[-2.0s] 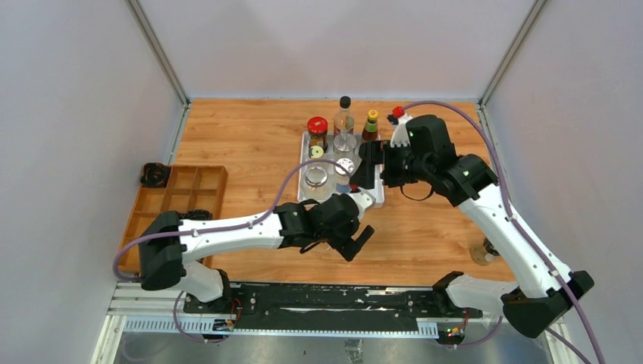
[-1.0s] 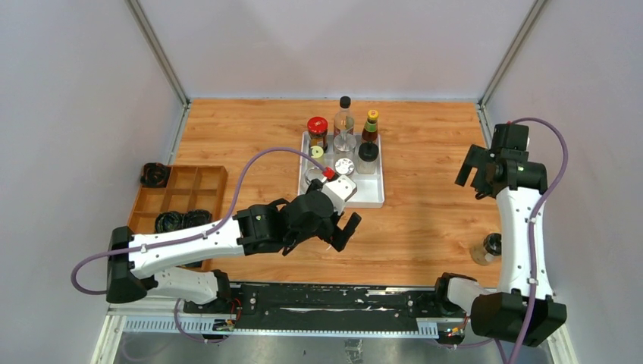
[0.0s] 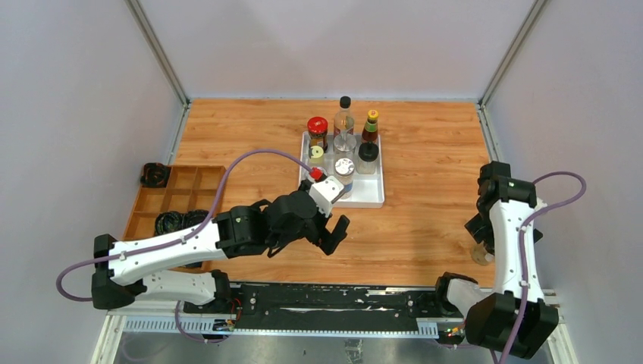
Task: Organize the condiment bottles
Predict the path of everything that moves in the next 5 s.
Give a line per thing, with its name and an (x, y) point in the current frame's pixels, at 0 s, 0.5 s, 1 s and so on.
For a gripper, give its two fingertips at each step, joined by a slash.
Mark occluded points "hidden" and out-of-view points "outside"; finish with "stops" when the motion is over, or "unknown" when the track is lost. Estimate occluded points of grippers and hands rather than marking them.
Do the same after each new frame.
black-lidded glass spice jar: (486, 249) (486, 249) (486, 249) (486, 249) (486, 249) (486, 249) (486, 249) (486, 249) hidden (458, 186) (415, 155)
robot's left gripper: (322, 209)/(347, 233) (321, 209)/(345, 233) (320, 210)/(345, 234) (320, 212)/(344, 236) (318, 213)/(342, 237) (313, 212)/(338, 235) (310, 212)/(335, 235) (310, 212)/(335, 234) (309, 211)/(335, 234) (309, 211)/(335, 232) (300, 206)/(328, 225)
robot's right gripper: (483, 243)/(509, 265) (481, 237)/(503, 261) (483, 230)/(504, 253) (488, 228)/(511, 248) (486, 235)/(508, 254) (478, 241)/(498, 263) (478, 242)/(498, 264) (484, 242)/(502, 262) (486, 237)/(500, 253) (462, 204)/(479, 216) (410, 150)/(429, 155)

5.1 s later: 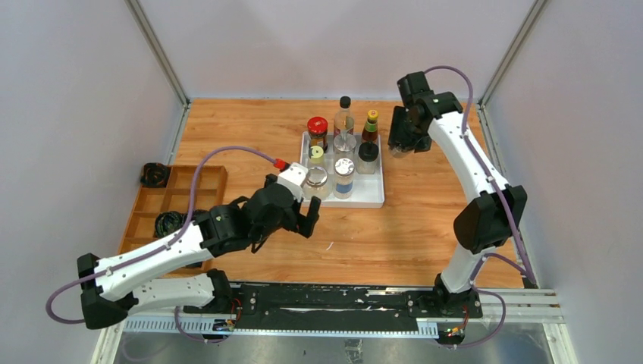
black-lidded glass spice jar: (400, 144) (381, 168) (374, 183) (367, 185) stops
robot's left gripper: (289, 200)/(318, 215) (255, 179)/(285, 181) (257, 177)/(287, 180) (257, 177)/(287, 180) (259, 175)/(288, 179) (260, 176)/(290, 180) (262, 177)/(291, 181) (266, 179)/(294, 184) (272, 183)/(298, 188) (280, 185)/(307, 194) (282, 181)/(309, 191)
robot's right gripper: (395, 147)/(415, 151) (376, 172)/(395, 171) (368, 187)/(387, 185) (360, 190)/(378, 187) (363, 188)/(381, 185) (362, 187)/(382, 183) (362, 186)/(384, 181) (365, 178)/(389, 174) (375, 183)/(401, 178) (375, 184)/(400, 178) (370, 188)/(394, 179)

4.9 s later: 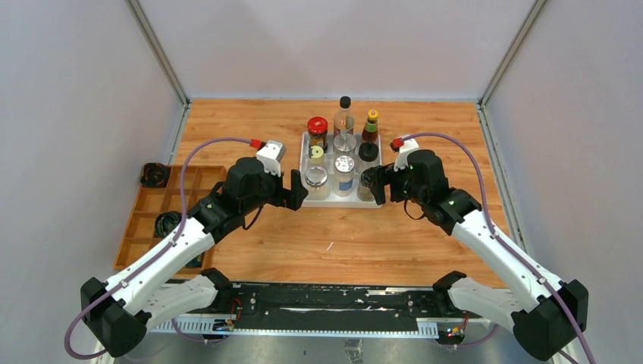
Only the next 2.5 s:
robot's left gripper: (280, 182)/(307, 191) (296, 182)/(319, 194) (274, 169)/(301, 182) (250, 180)/(280, 189) (249, 192)/(279, 198) (251, 190)/(280, 195)
robot's right gripper: (371, 188)/(396, 179) (374, 188)/(397, 180) (395, 176)/(421, 169) (407, 193)/(436, 187) stops

